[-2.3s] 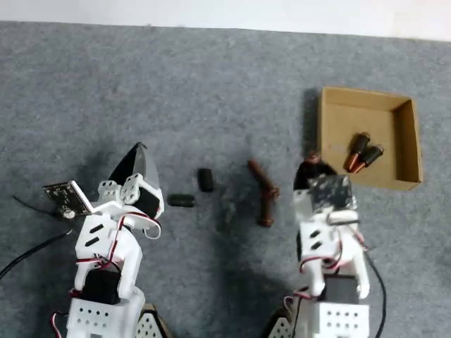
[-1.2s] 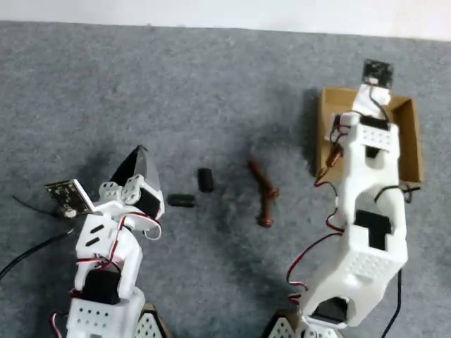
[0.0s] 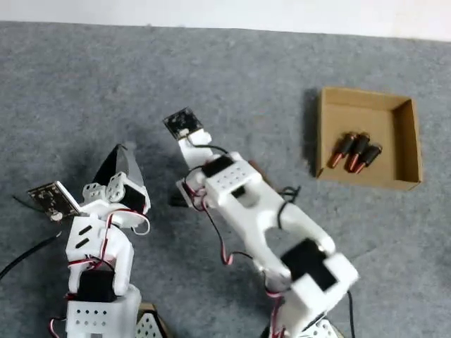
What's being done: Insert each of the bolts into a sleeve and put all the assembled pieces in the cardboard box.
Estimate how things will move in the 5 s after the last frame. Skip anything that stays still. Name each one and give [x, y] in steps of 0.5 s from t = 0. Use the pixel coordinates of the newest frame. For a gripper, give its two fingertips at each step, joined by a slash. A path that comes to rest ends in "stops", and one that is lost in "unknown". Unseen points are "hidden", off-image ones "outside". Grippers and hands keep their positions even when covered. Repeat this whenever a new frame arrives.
black sleeve: hidden hidden hidden [251, 152] [295, 188] [307, 199] [318, 200] [322, 200] stops
copper bolt: hidden [266, 204] [266, 204] [266, 204] [266, 204] [266, 204] [266, 204] [260, 204] [249, 203] [238, 202] [233, 202]
left gripper: [118, 144]/[126, 148] [118, 144]/[125, 147] [118, 144]/[125, 147] [118, 144]/[125, 147] [139, 145]/[145, 148] [219, 161]/[227, 164] [246, 173]/[271, 169] [251, 178]/[280, 173] [241, 178]/[260, 178] [230, 178]/[240, 182] [188, 178]/[191, 186]
right gripper: [195, 185]/[217, 171] [197, 183]/[217, 173] [201, 182]/[216, 175] [242, 155]/[255, 150] [288, 186]/[303, 185] [299, 197]/[314, 197] [310, 197]/[325, 198] [315, 197]/[330, 199] stops

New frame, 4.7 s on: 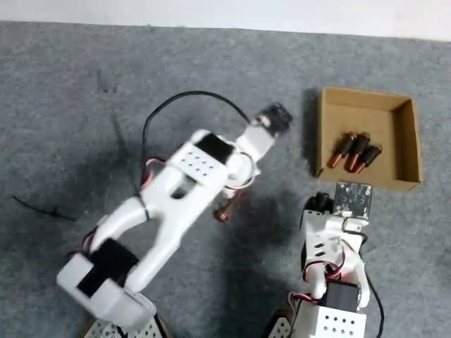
black sleeve: [321, 201] [321, 201] [321, 201] [321, 201] [320, 202] [320, 202] [320, 202] [320, 202] [290, 204] [252, 205] [238, 197]
copper bolt: hidden [144, 182] [139, 185] [138, 186] [138, 186] [138, 186] [144, 188] [151, 190] [178, 176] [191, 165] [201, 163]
left gripper: [225, 177]/[231, 184] [155, 179]/[156, 187] [136, 177]/[139, 190] [105, 183]/[124, 175] [119, 189]/[139, 174] [130, 195]/[144, 177] [137, 194]/[148, 180] [145, 191]/[152, 183] [171, 169]/[178, 165] [182, 156]/[192, 152] [190, 154]/[200, 150]
right gripper: [314, 198]/[329, 199] [314, 198]/[329, 199] [314, 198]/[329, 199] [314, 198]/[329, 199] [312, 199]/[328, 200] [312, 199]/[328, 200] [312, 199]/[328, 200] [312, 199]/[328, 200] [283, 203]/[298, 201] [244, 204]/[258, 198] [230, 196]/[243, 187]

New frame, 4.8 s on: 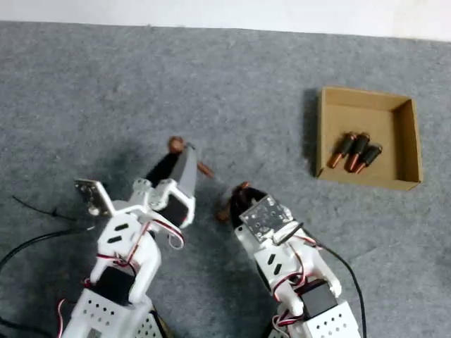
black sleeve: [242, 197] [233, 198] [233, 200] [233, 202] [253, 191] [302, 180] [334, 153] hidden hidden [332, 143] [332, 143]
copper bolt: [191, 157] [213, 172] [222, 185] [231, 200] [256, 195] [303, 184] [334, 156] hidden hidden [330, 148] [330, 148]
left gripper: [180, 149]/[190, 144] [202, 162]/[213, 158] [211, 175]/[222, 171] [218, 188]/[229, 186] [191, 175]/[223, 168] [167, 164]/[183, 164] [156, 157]/[163, 160] [156, 155]/[163, 158] [148, 153]/[155, 156] [112, 149]/[119, 151] [73, 153]/[82, 155]
right gripper: [235, 196]/[248, 189] [225, 197]/[238, 186] [225, 200]/[238, 188] [227, 205]/[240, 193] [243, 190]/[258, 178] [292, 174]/[309, 171] [326, 148]/[342, 150] [332, 138]/[348, 141] [329, 139]/[347, 144] [262, 162]/[283, 156] [177, 205]/[195, 187]

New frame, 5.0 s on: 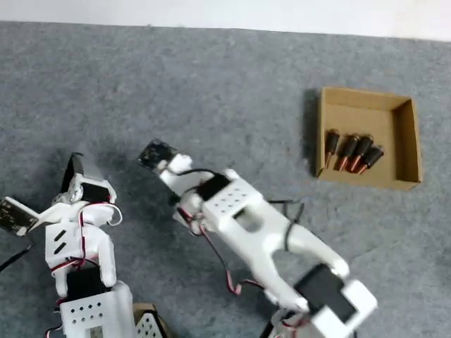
black sleeve: [181, 201] hidden hidden hidden [205, 177] [277, 192] [286, 203] [292, 204] stops
copper bolt: hidden [233, 202] [233, 202] hidden [233, 202] [233, 202] [233, 202] hidden hidden [227, 198] [209, 198]
left gripper: [73, 153]/[82, 155] [73, 153]/[81, 155] [72, 153]/[80, 155] [71, 153]/[80, 155] [84, 157]/[93, 158] [150, 180]/[160, 179] [213, 212]/[235, 218] [221, 206]/[242, 225] [217, 198]/[237, 215] [216, 198]/[228, 209] [198, 197]/[203, 206]
right gripper: [177, 205]/[195, 187] [174, 211]/[187, 192] [175, 207]/[183, 194] [176, 193]/[185, 181] [198, 180]/[210, 170] [270, 191]/[284, 187] [279, 200]/[293, 197] [286, 202]/[300, 199] stops

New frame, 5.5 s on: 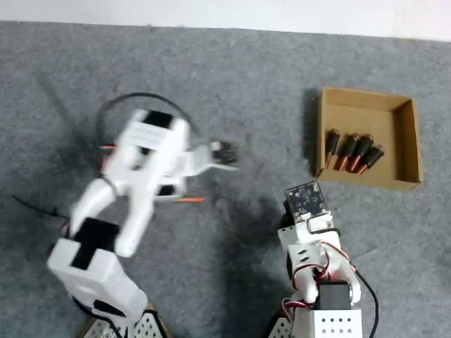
black sleeve: [290, 208] [290, 208] [290, 208] [290, 208] [290, 208] [290, 208] [290, 208] [276, 204] [253, 197] [230, 205] [225, 207]
copper bolt: [179, 199] [120, 189] [123, 206] [123, 206] [123, 206] [121, 204] [118, 202] [134, 190] [161, 171] [183, 170] [197, 177]
left gripper: [168, 195]/[168, 204] [103, 182]/[113, 190] [97, 182]/[132, 176] [107, 198]/[135, 177] [118, 218]/[140, 188] [115, 213]/[131, 191] [112, 208]/[123, 194] [127, 192]/[136, 182] [154, 169]/[163, 161] [176, 167]/[185, 160] [189, 173]/[199, 166]
right gripper: [284, 206]/[298, 202] [284, 206]/[298, 202] [284, 206]/[298, 202] [284, 206]/[298, 202] [284, 206]/[298, 202] [284, 206]/[298, 202] [284, 206]/[298, 202] [270, 204]/[284, 199] [247, 201]/[261, 194] [225, 210]/[237, 199] [221, 212]/[233, 201]

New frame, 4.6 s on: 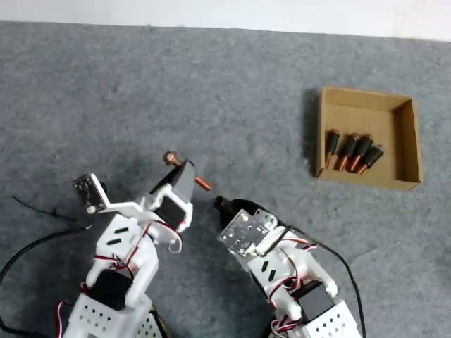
black sleeve: [225, 207] [225, 207] [229, 205] [226, 206] [226, 206] [235, 203] [278, 181] [330, 156] [340, 144] hidden hidden
copper bolt: [187, 171] [199, 179] [198, 184] [205, 187] [211, 196] [231, 202] [279, 183] [330, 157] [340, 144] hidden hidden
left gripper: [180, 168]/[190, 161] [192, 174]/[201, 168] [191, 178]/[200, 172] [197, 181]/[206, 176] [202, 190]/[212, 185] [200, 194]/[213, 185] [145, 169]/[173, 137] [141, 167]/[154, 156] [142, 163]/[149, 165] [141, 156]/[148, 158] [141, 155]/[148, 158]
right gripper: [221, 212]/[233, 201] [221, 212]/[233, 201] [225, 211]/[236, 200] [222, 211]/[233, 199] [222, 212]/[233, 200] [230, 207]/[242, 196] [268, 180]/[284, 175] [320, 152]/[337, 152] [340, 143]/[357, 145] [364, 151]/[381, 156] [354, 143]/[376, 148]

